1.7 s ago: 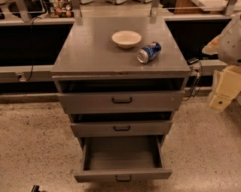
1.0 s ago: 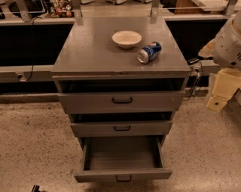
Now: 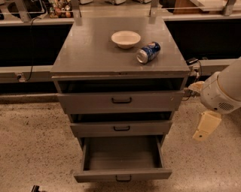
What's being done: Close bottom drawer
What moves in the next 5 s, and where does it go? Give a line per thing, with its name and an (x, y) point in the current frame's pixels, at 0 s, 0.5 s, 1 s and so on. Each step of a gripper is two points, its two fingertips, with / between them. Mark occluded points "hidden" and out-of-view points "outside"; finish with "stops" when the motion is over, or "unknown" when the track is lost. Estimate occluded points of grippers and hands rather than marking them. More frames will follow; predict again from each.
robot gripper with yellowish fingers: (189, 87)/(197, 140) (183, 105)/(187, 153) (177, 123)/(177, 166) (173, 123)/(169, 164) (157, 140)/(150, 177) (155, 139)/(147, 176) (152, 143)/(144, 181) (151, 152)/(143, 189) (152, 154)/(143, 190) (157, 156)/(148, 190) (156, 159)/(148, 190)

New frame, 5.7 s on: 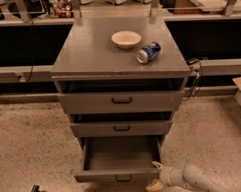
gray drawer with black handle: (123, 159) (123, 159) (123, 159) (123, 159) (123, 159) (123, 159) (123, 154) (123, 154) (122, 151) (122, 149) (122, 145)
robot gripper with yellowish fingers: (152, 162)/(146, 189) (150, 167)/(146, 185) (148, 172)/(146, 180) (146, 176)/(146, 178) (146, 176)/(145, 178) (145, 177)/(145, 179) (143, 173)/(143, 175) (141, 172)/(141, 174) (138, 168)/(138, 169) (138, 165)/(138, 167) (138, 162)/(137, 164)

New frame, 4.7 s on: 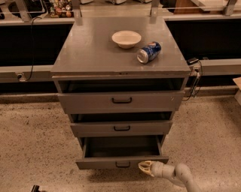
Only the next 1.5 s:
gray drawer with black handle: (122, 148) (122, 143) (122, 140) (122, 140)
robot gripper with yellowish fingers: (139, 164)/(139, 166) (137, 161)/(137, 163) (137, 156)/(136, 158) (136, 152)/(136, 154)

